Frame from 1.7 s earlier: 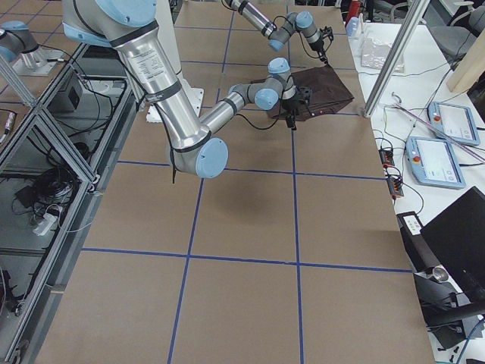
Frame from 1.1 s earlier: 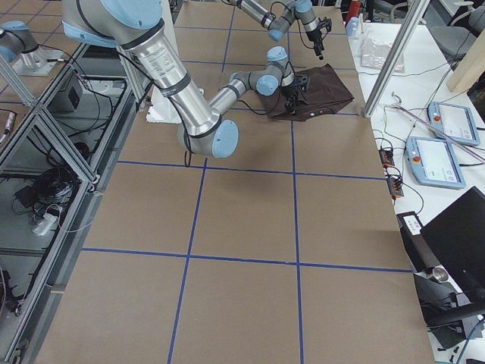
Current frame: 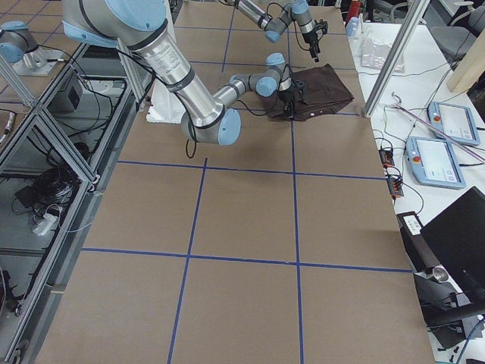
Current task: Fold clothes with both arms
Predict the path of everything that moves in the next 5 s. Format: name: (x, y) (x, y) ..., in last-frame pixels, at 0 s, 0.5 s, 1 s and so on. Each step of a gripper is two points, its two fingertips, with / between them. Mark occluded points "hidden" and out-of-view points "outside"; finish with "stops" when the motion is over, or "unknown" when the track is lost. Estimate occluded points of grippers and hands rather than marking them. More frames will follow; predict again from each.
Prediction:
dark brown shirt: (306, 93) (305, 92) (305, 92) (304, 91) (295, 98) (284, 105) (274, 113) stops
robot's left gripper: (318, 55)/(316, 64) (318, 55)/(316, 64) (318, 56)/(316, 64) (317, 57)/(315, 65) (314, 60)/(313, 68) (313, 62)/(312, 70) stops
robot's right gripper: (294, 114)/(292, 120) (293, 116)/(292, 121) (293, 117)/(293, 118) (291, 112)/(291, 113) (265, 116)/(265, 116) (244, 124)/(244, 124) (243, 125)/(243, 127) (242, 114)/(241, 125) (243, 120)/(243, 124) (245, 121)/(245, 125) (246, 124)/(246, 128)

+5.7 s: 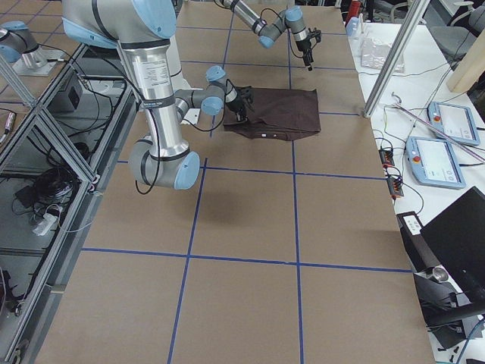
robot's left gripper: (311, 64)/(310, 72) (310, 65)/(309, 73) (308, 67)/(307, 74) (288, 72)/(287, 77) (250, 79)/(252, 81) (233, 89)/(235, 90) (230, 91)/(232, 92) (224, 93)/(226, 94) stops
robot's right gripper: (248, 123)/(248, 123) (247, 131)/(247, 131) (245, 123)/(245, 130) (241, 109)/(240, 125) (245, 110)/(243, 127) (246, 110)/(244, 128) (246, 110)/(244, 128) (246, 111)/(244, 128) (246, 111)/(244, 128) (247, 110)/(242, 126) (238, 112)/(231, 123)

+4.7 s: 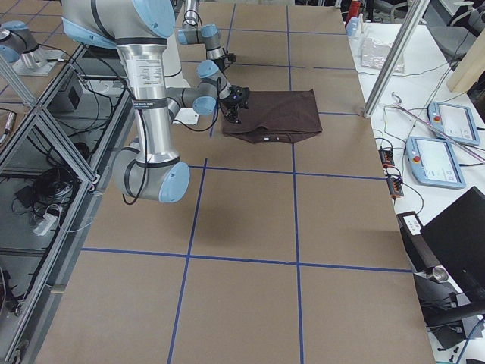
dark brown shirt: (274, 115) (274, 115) (274, 115) (273, 115) (273, 115) (273, 115) (269, 112) (262, 107) (256, 108) (251, 110) (253, 110)
robot's left gripper: (224, 95)/(225, 95) (224, 95)/(224, 95) (224, 95)/(224, 95) (224, 95)/(224, 95) (224, 95)/(224, 95) (224, 94)/(224, 94) (224, 92)/(224, 93) (219, 72)/(219, 72) (214, 59)/(214, 59) (227, 66)/(227, 66) (244, 68)/(244, 68)
robot's right gripper: (246, 109)/(240, 123) (233, 116)/(226, 127) (230, 123)/(223, 133) (230, 125)/(223, 134) (229, 126)/(225, 133) (228, 127)/(228, 128) (230, 122)/(229, 123) (224, 103)/(224, 104) (213, 96)/(213, 97) (227, 99)/(226, 99) (251, 103)/(250, 103)

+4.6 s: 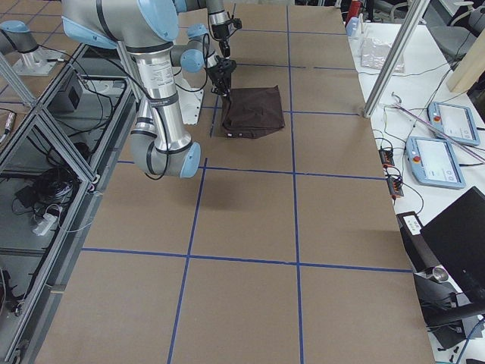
dark brown shirt: (250, 110) (254, 110) (257, 111) (260, 111) (263, 111) stops
robot's left gripper: (229, 66)/(229, 66) (246, 68)/(246, 68) (261, 75)/(261, 75) (274, 81)/(274, 81) (281, 82)/(281, 82) (283, 86)/(284, 87) (281, 80)/(282, 86) (280, 78)/(281, 85) (280, 78)/(282, 85) (280, 79)/(281, 85) (274, 85)/(275, 92)
robot's right gripper: (229, 99)/(229, 99) (253, 103)/(253, 104) (266, 112)/(265, 112) (269, 115)/(269, 116) (272, 115)/(271, 115) (274, 120)/(274, 121) (278, 107)/(274, 118) (269, 108)/(266, 119) (274, 120)/(273, 130) (292, 128)/(291, 138) (298, 120)/(298, 132)

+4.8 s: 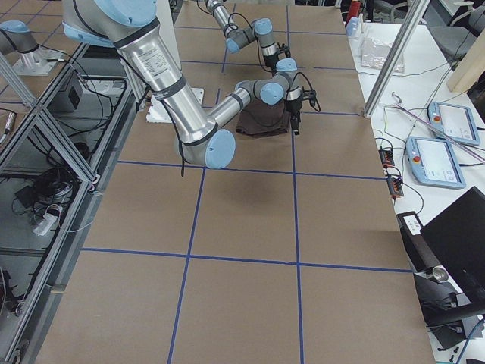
dark brown shirt: (266, 111) (266, 111) (266, 111) (266, 111) (267, 110) (269, 108) (272, 105) stops
robot's left gripper: (276, 82)/(278, 89) (272, 90)/(273, 98) (282, 89)/(284, 98) (294, 86)/(297, 95) (292, 89)/(296, 96) (289, 95)/(291, 99) (293, 91)/(294, 91) (293, 84)/(293, 85) (291, 61)/(289, 68) (286, 28)/(281, 37) (274, 4)/(269, 11)
robot's right gripper: (298, 123)/(297, 135) (298, 118)/(297, 130) (298, 118)/(297, 131) (297, 119)/(296, 131) (297, 119)/(296, 131) (297, 120)/(296, 132) (297, 120)/(296, 132) (296, 118)/(296, 130) (295, 122)/(295, 136) (289, 162)/(295, 180) (251, 225)/(257, 249)

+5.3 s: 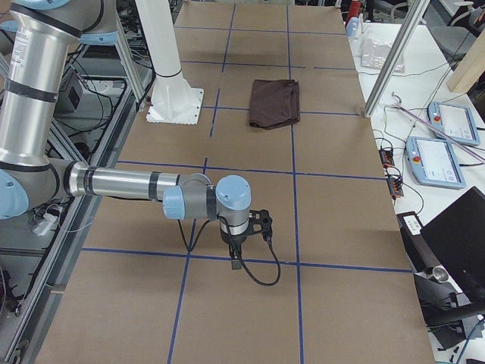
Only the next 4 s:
robot's left gripper: outside/(265, 3) outside/(255, 3) outside/(257, 1) stops
robot's right gripper: (234, 239)/(237, 265) (225, 244)/(225, 271) (229, 241)/(230, 267) (232, 234)/(234, 260) stops

